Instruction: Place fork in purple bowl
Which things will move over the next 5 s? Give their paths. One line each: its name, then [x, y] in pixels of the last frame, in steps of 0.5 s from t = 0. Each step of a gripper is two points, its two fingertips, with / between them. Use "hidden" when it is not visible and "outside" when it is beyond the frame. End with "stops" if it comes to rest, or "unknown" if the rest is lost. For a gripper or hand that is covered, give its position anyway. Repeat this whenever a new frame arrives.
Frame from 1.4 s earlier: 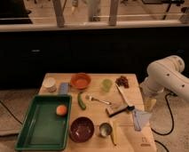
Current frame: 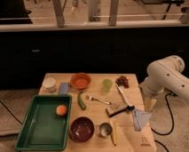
robot's right gripper: [147, 111]/[141, 90] [138, 112]/[132, 91] [132, 113]/[126, 93] [127, 113]/[120, 94] [122, 114]/[114, 95] [118, 114]/[110, 95] [115, 114]/[108, 95] [113, 113]/[105, 95] [111, 112]/[103, 95] [110, 112]/[102, 96] [108, 112]/[101, 96]

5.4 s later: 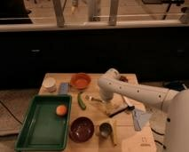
silver fork: [98, 100] [98, 100] [98, 100] [98, 100] [98, 100] [98, 100] [98, 100] [98, 102] [97, 103] [96, 105] [95, 107]
clear container with black edge: [116, 110] [116, 109] [114, 111] [109, 119] stops
yellow banana: [114, 133] [114, 133] [114, 134] [113, 137] stops
robot's right gripper: [108, 113]/[101, 97] [107, 113]/[100, 98] [105, 111]/[101, 101] [106, 112]/[99, 96] [105, 111]/[97, 95] [103, 111]/[96, 96] [101, 110]/[96, 98] [99, 105]/[98, 102] [98, 104]/[98, 103] [97, 103]/[96, 102] [96, 100]/[95, 99]

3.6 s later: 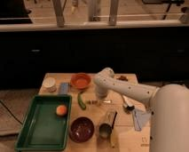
silver fork: [98, 102] [97, 104] [96, 105] [95, 107] [94, 109] [93, 111] [92, 112] [90, 114] [89, 116] [88, 117] [88, 118]
robot's right gripper: [99, 104]/[98, 103] [98, 104]/[98, 103] [96, 102]/[96, 101] [96, 101]/[95, 100] [95, 102]/[94, 101] [94, 105]/[93, 104] [92, 108]/[92, 107] [91, 111]/[91, 110] [91, 114]/[90, 113] [91, 116]/[90, 115] [93, 121]/[88, 114]

